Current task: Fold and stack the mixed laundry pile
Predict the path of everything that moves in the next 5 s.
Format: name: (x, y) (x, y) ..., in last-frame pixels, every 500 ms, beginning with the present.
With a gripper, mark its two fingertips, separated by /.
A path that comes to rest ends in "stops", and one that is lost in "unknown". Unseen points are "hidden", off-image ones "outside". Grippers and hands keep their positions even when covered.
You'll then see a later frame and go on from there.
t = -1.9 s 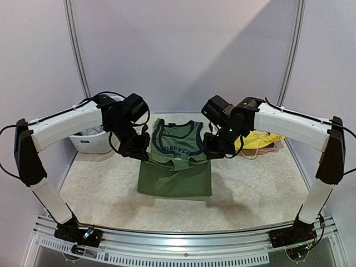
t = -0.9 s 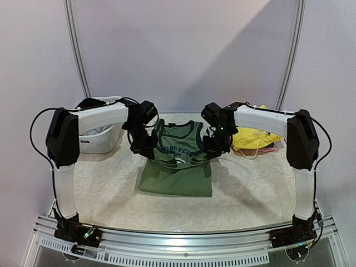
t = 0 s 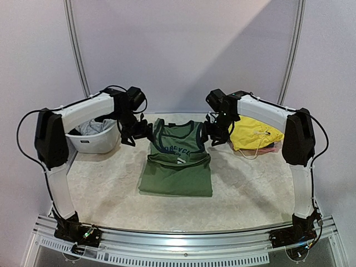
robot's left gripper: (135, 146)/(153, 142) (116, 162)/(135, 159) (103, 168)/(122, 164) (101, 169)/(119, 165) (100, 172)/(119, 168) (112, 169)/(130, 168) (124, 178)/(141, 175) (132, 188)/(147, 184) (135, 193)/(145, 189) (140, 192)/(146, 190) (145, 191)/(146, 191)
robot's right gripper: (201, 143)/(211, 145) (176, 168)/(183, 168) (177, 176)/(182, 175) (180, 171)/(184, 171) (179, 155)/(184, 155) (180, 132)/(190, 133) (210, 148)/(225, 151) (220, 175)/(237, 183) (211, 186)/(222, 192) (207, 189)/(215, 193) (207, 190)/(213, 194)

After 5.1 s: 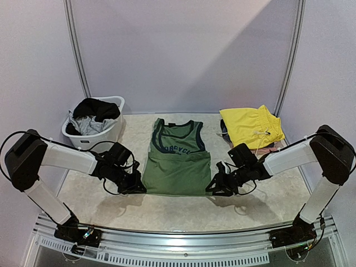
green tank top: (177, 162) (178, 163) (178, 165) (173, 170) (168, 175) (165, 176) (165, 171) (166, 166) (167, 163) (167, 160) (168, 159)
robot's left gripper: (145, 191)/(146, 191) (145, 191)/(146, 191) (146, 192)/(146, 192) (134, 203)/(134, 203) (122, 207)/(122, 207) (120, 191)/(120, 191) (126, 171)/(126, 171) (131, 148)/(132, 148) (133, 139)/(133, 139) (136, 138)/(136, 138) (140, 136)/(140, 136)
robot's right gripper: (207, 191)/(212, 194) (209, 194)/(210, 194) (212, 197)/(212, 197) (211, 206)/(211, 206) (206, 206)/(206, 206) (203, 188)/(203, 188) (205, 171)/(205, 171) (206, 151)/(206, 151) (203, 142)/(203, 142) (201, 141)/(202, 141) (199, 137)/(199, 137)

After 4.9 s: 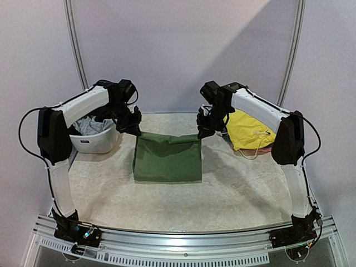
robot's left gripper: (140, 135)/(140, 135) (141, 138)/(141, 137) (141, 138)/(141, 138) (141, 140)/(141, 140) (134, 137)/(147, 131) (140, 142)/(148, 140) (145, 152)/(151, 150) (138, 163)/(144, 163) (128, 146)/(142, 149) (154, 139)/(164, 153) (179, 148)/(185, 166)
robot's right gripper: (200, 137)/(200, 138) (197, 138)/(197, 138) (196, 137)/(198, 138) (194, 131)/(201, 133) (198, 140)/(202, 141) (188, 134)/(189, 134) (185, 143)/(185, 143) (186, 139)/(186, 139) (184, 125)/(189, 129) (207, 105)/(217, 108) (235, 122)/(255, 129)

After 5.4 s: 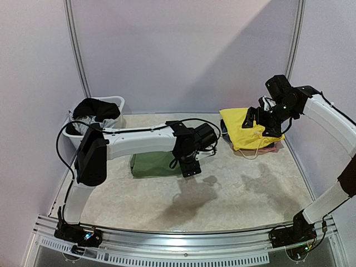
green tank top: (165, 157) (165, 157) (165, 156) (164, 157) (163, 158) (162, 161) (161, 161) stops
robot's left gripper: (184, 152)/(191, 172) (187, 158)/(192, 175) (189, 160)/(192, 174) (190, 167)/(190, 168) (184, 170)/(184, 171) (182, 172)/(182, 173) (179, 169)/(179, 170) (177, 166)/(177, 167) (176, 165)/(177, 166) (175, 160)/(176, 161) (176, 159)/(177, 160)
robot's right gripper: (243, 126)/(263, 134) (246, 130)/(266, 138) (246, 132)/(267, 140) (245, 134)/(266, 142) (238, 142)/(257, 153) (229, 140)/(243, 155) (203, 139)/(217, 154) (192, 147)/(204, 163) (185, 152)/(194, 167) (182, 154)/(189, 168) (182, 156)/(186, 165)

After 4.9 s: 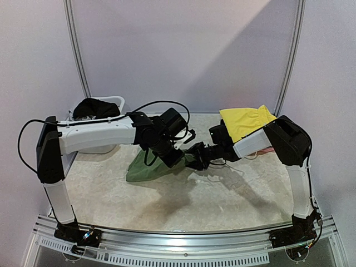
green tank top: (159, 161) (164, 167) (170, 166) (189, 163) (213, 158) (221, 147) (229, 137) (237, 127) (243, 122) (236, 120) (236, 119)
robot's left gripper: (176, 159)/(177, 160) (173, 160)/(186, 173) (165, 159)/(181, 174) (155, 157)/(172, 170) (153, 155)/(170, 168) (154, 152)/(172, 165) (158, 150)/(175, 163) (158, 151)/(176, 164) (159, 153)/(176, 166) (159, 155)/(176, 167) (161, 156)/(178, 168)
robot's right gripper: (182, 155)/(186, 165) (185, 158)/(186, 160) (186, 152)/(188, 154) (203, 151)/(205, 151) (222, 138)/(223, 138) (232, 125)/(233, 125) (238, 112)/(239, 111) (241, 103)/(242, 103) (251, 96)/(252, 96) (244, 97)/(245, 96) (236, 94)/(238, 94)

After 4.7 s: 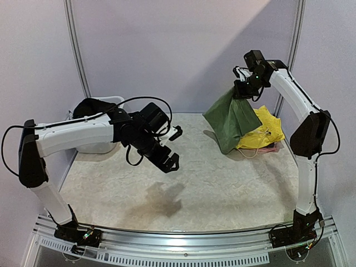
green tank top: (232, 120) (238, 118) (243, 118) (245, 122) (246, 126) (246, 125) (246, 125) (246, 125) (247, 125) (248, 125) (250, 125)
robot's left gripper: (161, 156)/(177, 168) (160, 157)/(177, 170) (156, 159)/(173, 172) (153, 161)/(169, 175) (150, 164)/(166, 177) (150, 162)/(166, 176) (155, 157)/(173, 169) (155, 158)/(173, 169) stops
robot's right gripper: (235, 97)/(236, 97) (240, 93)/(242, 93) (255, 93)/(256, 93) (258, 104)/(259, 103) (261, 113)/(266, 111) (265, 105)/(279, 104) (267, 119)/(281, 125) (268, 125)/(279, 132) (269, 133)/(276, 137) (276, 127)/(276, 127) (282, 130)/(283, 130)

